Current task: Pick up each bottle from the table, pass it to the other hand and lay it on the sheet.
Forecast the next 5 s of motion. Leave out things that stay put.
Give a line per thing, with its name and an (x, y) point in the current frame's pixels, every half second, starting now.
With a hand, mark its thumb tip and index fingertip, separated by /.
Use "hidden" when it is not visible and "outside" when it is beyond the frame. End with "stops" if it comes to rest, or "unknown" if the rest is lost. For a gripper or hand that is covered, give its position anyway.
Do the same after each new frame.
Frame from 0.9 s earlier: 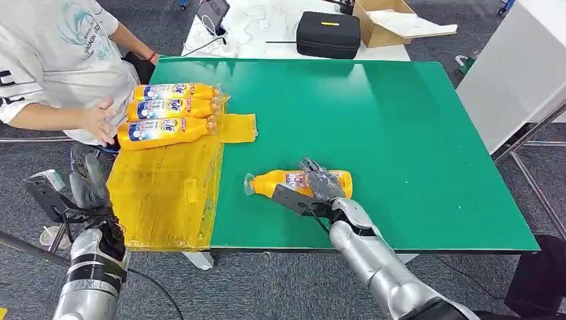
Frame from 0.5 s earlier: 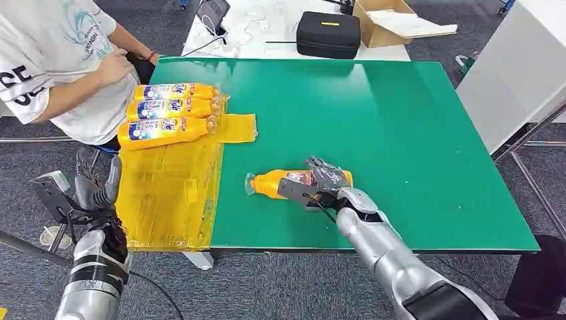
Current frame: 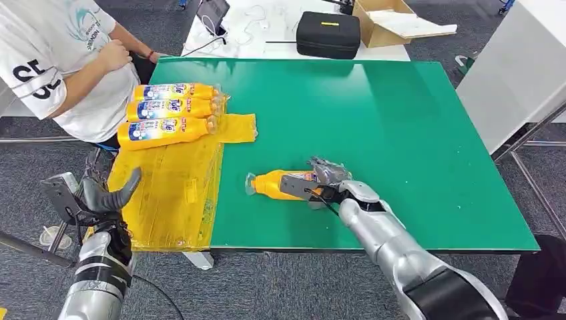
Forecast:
orange detergent bottle: (300, 184) (293, 185) (286, 161) (272, 172) (232, 196) (231, 196) (230, 196) (217, 190) (183, 173) (150, 156) (141, 159)
left robot hand: (138, 169)/(90, 158) (150, 171)/(104, 156) (185, 182)/(156, 152) (220, 198)/(202, 155) (237, 205)/(221, 159) (239, 204)/(225, 162) (242, 203)/(229, 166) (229, 195)/(221, 161) (195, 177)/(193, 143) (160, 158)/(166, 126) (152, 163)/(166, 134)
right robot hand: (310, 201)/(312, 159) (303, 200)/(298, 168) (296, 190)/(305, 155) (281, 204)/(296, 167) (247, 227)/(257, 186) (243, 229)/(255, 183) (239, 231)/(253, 181) (244, 226)/(260, 171) (264, 209)/(280, 151) (285, 192)/(301, 130) (293, 186)/(305, 124)

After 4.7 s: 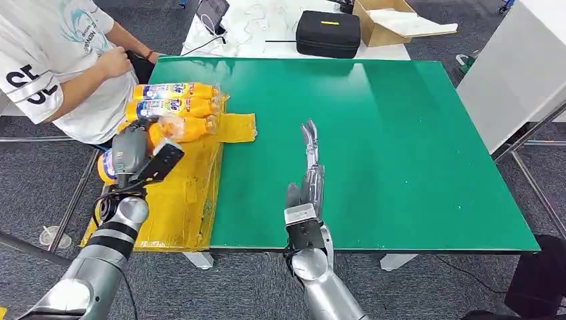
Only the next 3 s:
orange detergent bottle: (137, 149) (143, 166) (149, 182) (153, 188) (156, 191) stops
left robot hand: (146, 151)/(155, 118) (157, 171)/(173, 145) (168, 191)/(191, 171) (150, 174)/(160, 156) (126, 149)/(117, 129) (110, 138)/(75, 117) (106, 147)/(34, 126)
right robot hand: (293, 185)/(309, 122) (293, 186)/(303, 126) (293, 188)/(297, 129) (284, 191)/(292, 133) (273, 194)/(288, 137) (264, 199)/(292, 143) (257, 209)/(309, 153)
human hand on the left: (121, 49)/(131, 62) (121, 49)/(131, 63) (121, 49)/(131, 63) (122, 49)/(131, 63) (122, 49)/(132, 63) (134, 36)/(143, 47) (160, 4)/(172, 9)

